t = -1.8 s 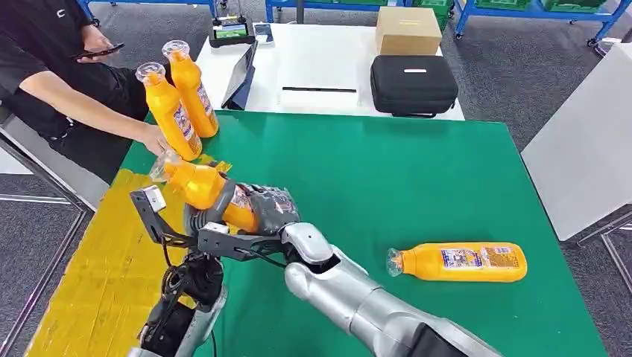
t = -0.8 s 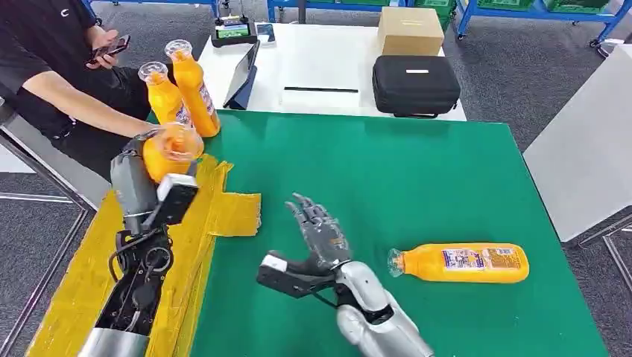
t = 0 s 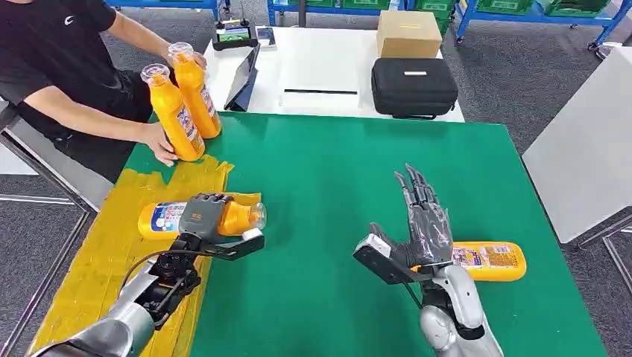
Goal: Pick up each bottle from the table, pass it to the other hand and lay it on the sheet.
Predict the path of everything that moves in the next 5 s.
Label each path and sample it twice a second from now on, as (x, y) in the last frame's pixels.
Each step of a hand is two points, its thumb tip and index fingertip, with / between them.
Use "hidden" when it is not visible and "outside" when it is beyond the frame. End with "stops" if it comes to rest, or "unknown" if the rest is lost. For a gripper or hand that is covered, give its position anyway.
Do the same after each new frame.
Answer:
orange plastic bottle: (199, 218) (199, 218) (207, 216) (207, 219) (201, 201) (163, 112) (151, 76) stops
orange plastic bottle: (460, 261) (460, 261) (460, 261) (460, 261) (460, 261) (460, 261) (457, 261) (452, 262) (444, 255) (438, 247) (429, 239)
left robot hand: (229, 227)/(230, 198) (229, 227)/(230, 198) (227, 233)/(238, 196) (233, 226)/(226, 177) (144, 197)/(137, 135) (131, 192)/(127, 134) (126, 186)/(127, 131) (130, 186)/(131, 129) (133, 182)/(135, 126) (132, 181)/(136, 125) (133, 171)/(140, 122)
right robot hand: (373, 227)/(396, 174) (375, 226)/(398, 173) (419, 251)/(441, 198) (423, 252)/(445, 203) (434, 274)/(456, 225) (466, 281)/(479, 242) (480, 281)/(493, 243) (472, 277)/(484, 241) (459, 267)/(467, 227) (450, 258)/(455, 222) (444, 252)/(449, 223)
human hand on the left: (165, 128)/(178, 157) (162, 124)/(169, 155) (144, 152)/(145, 163) (164, 178)/(153, 189) (178, 179)/(164, 200) (159, 129)/(162, 145) (146, 119)/(151, 135) (127, 149)/(125, 168) (117, 166)/(112, 187) (122, 168)/(117, 188) (111, 149)/(108, 164)
human hand on the right: (194, 69)/(205, 65) (200, 73)/(214, 71) (141, 84)/(151, 89) (138, 81)/(148, 86) (135, 78)/(146, 83) (130, 73)/(143, 77) stops

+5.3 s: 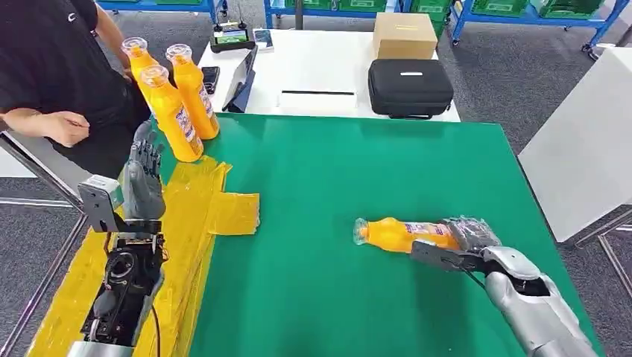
orange plastic bottle: (422, 236) (359, 180) (312, 147) (274, 150) (237, 157) (229, 159) (235, 167) (237, 168) (235, 173) (227, 175) (216, 162)
left robot hand: (135, 164)/(146, 124) (181, 173)/(182, 140) (213, 179)/(207, 149) (226, 177)/(215, 146) (231, 167)/(215, 134) (237, 157)/(214, 125) (245, 160)/(220, 135) (246, 160)/(226, 137) (246, 164)/(226, 140) (239, 160)/(205, 138) (231, 148)/(185, 126)
right robot hand: (438, 250)/(443, 221) (375, 208)/(384, 170) (330, 185)/(340, 142) (301, 188)/(309, 144) (275, 191)/(278, 149) (266, 191)/(268, 154) (270, 198)/(272, 163) (271, 199)/(273, 164) (266, 204)/(271, 160) (253, 228)/(257, 180) (244, 251)/(247, 202)
human hand on the left: (87, 121)/(86, 132) (52, 87)/(58, 103) (53, 85)/(59, 100) (98, 121)/(97, 133) (127, 150)/(123, 162) (125, 158)/(121, 170) (122, 158)/(117, 168) (123, 160)/(119, 172) (121, 150)/(118, 160) (124, 149)/(119, 160) (115, 140)/(110, 152)

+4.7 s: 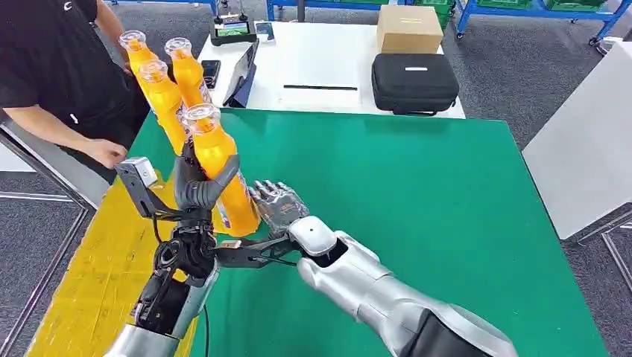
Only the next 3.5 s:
orange plastic bottle: (223, 175) (211, 153) (199, 132) (153, 139) (122, 155) (121, 170) (160, 198) (177, 212)
left robot hand: (236, 158)/(195, 136) (227, 141)/(179, 120) (218, 124)/(164, 104) (191, 154)/(180, 120) (170, 173)/(168, 136) (166, 187)/(167, 150) (194, 217)/(201, 183) (211, 242)/(225, 210)
right robot hand: (247, 240)/(250, 190) (241, 259)/(245, 211) (236, 278)/(240, 231) (266, 253)/(277, 209) (325, 212)/(341, 160) (378, 204)/(397, 133) (419, 193)/(443, 115) (426, 194)/(451, 117)
human hand on the left: (125, 150)/(120, 162) (107, 134)/(104, 146) (89, 119)/(87, 129) (95, 124)/(93, 138) (81, 144)/(80, 158) (69, 127)/(69, 137) (84, 134)/(82, 145) (114, 142)/(111, 152)

